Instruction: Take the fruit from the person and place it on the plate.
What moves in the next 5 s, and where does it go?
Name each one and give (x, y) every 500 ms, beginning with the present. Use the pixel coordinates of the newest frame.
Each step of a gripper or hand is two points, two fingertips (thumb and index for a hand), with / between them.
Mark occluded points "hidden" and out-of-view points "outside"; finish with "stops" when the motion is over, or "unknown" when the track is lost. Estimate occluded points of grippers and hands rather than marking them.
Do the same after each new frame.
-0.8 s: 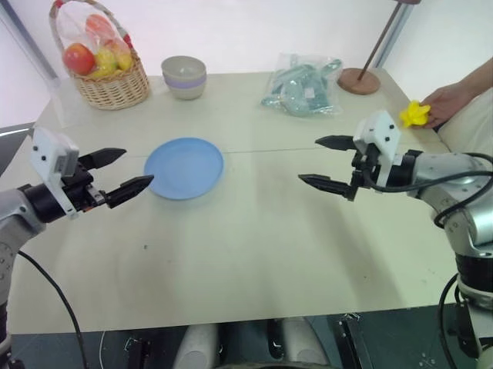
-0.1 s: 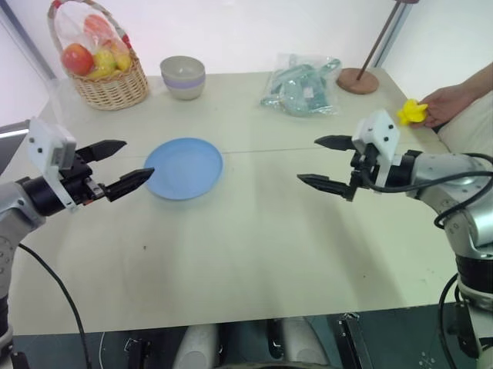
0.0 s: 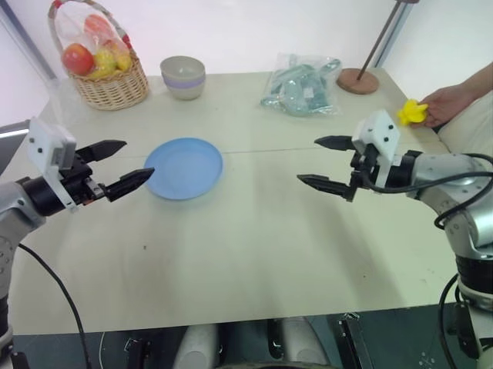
yellow star fruit: (412, 112) (351, 65) (305, 69) (290, 77) (293, 76) (292, 75) (281, 82) (217, 129) (180, 161) (183, 168) (185, 175)
left gripper: (127, 143)/(155, 169) (132, 142)/(159, 168) (141, 141)/(167, 167) (147, 140)/(172, 166) (148, 140)/(173, 165) (147, 140)/(173, 165) (142, 142)/(167, 167) (128, 144)/(156, 170) (121, 144)/(152, 170) stops
right gripper: (314, 141)/(297, 175) (316, 141)/(298, 175) (327, 101)/(297, 129) (330, 74)/(292, 92) (319, 70)/(281, 83) (308, 73)/(281, 80) (295, 79)/(277, 87) (231, 122)/(216, 135) (192, 152)/(178, 166) (192, 158)/(177, 171) (191, 164)/(175, 177)
person's hand: (418, 103)/(413, 125) (357, 57)/(340, 57) (308, 53)/(288, 58) (291, 55)/(270, 67) (294, 54)/(271, 66) (293, 53)/(270, 64) (370, 89)/(354, 93) (453, 111)/(454, 126) outside outside outside

